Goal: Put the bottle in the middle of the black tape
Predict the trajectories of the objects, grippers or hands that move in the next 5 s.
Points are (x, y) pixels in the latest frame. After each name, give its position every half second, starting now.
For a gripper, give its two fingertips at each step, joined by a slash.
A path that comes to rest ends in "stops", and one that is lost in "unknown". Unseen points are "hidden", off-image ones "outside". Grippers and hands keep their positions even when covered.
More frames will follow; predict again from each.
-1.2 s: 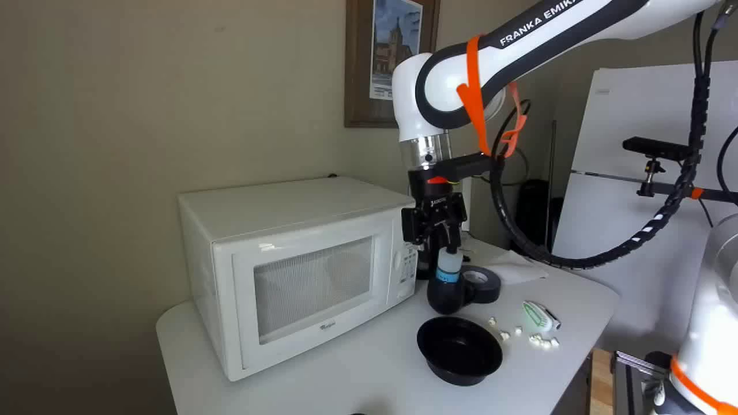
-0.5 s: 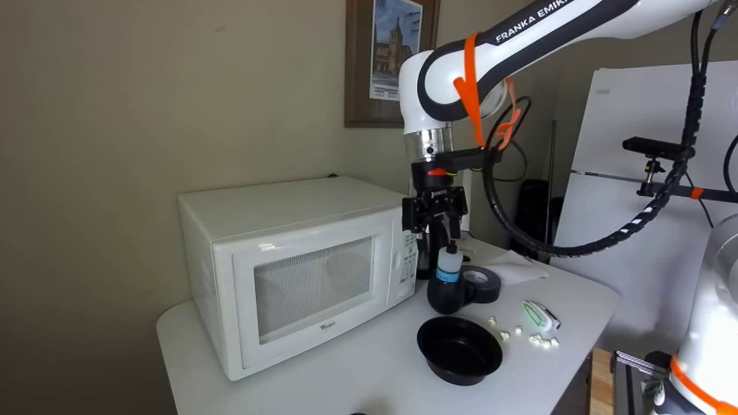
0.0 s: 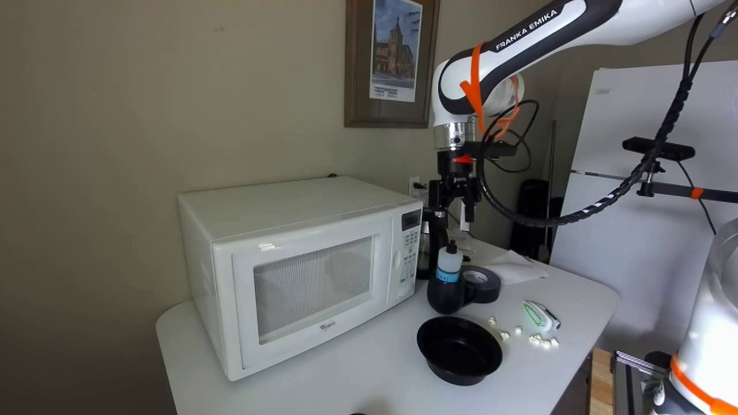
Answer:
white bottle with blue label: (447, 276) (447, 276) (447, 276) (447, 276) (447, 276) (447, 276) (447, 276) (447, 276) (447, 268) (453, 257) (469, 249)
gripper: (469, 223)/(446, 229) (483, 220)/(466, 231) (487, 223)/(470, 234) (480, 234)/(464, 245) (475, 235)/(459, 246) (470, 240)/(456, 253) (463, 243)/(450, 255) (457, 245)/(446, 255) (452, 247)/(447, 252) (465, 214)/(459, 217) (502, 192)/(495, 194)

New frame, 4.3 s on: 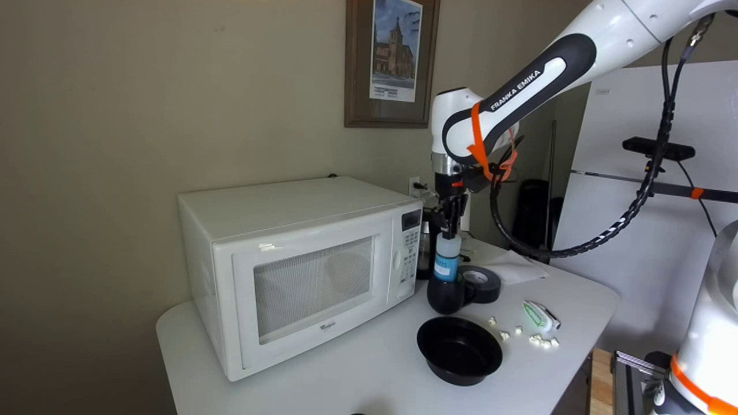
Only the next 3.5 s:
white bottle with blue label: (446, 261) (462, 253) (477, 245) (490, 238) (482, 243) (479, 248) (479, 256) (479, 263)
gripper: (453, 233)/(448, 237) (485, 196)/(479, 198) (515, 198)/(507, 199) (502, 213)/(494, 213) (491, 215)/(482, 216) (488, 223)/(480, 224) (487, 230)/(479, 231) (489, 230)/(474, 232)

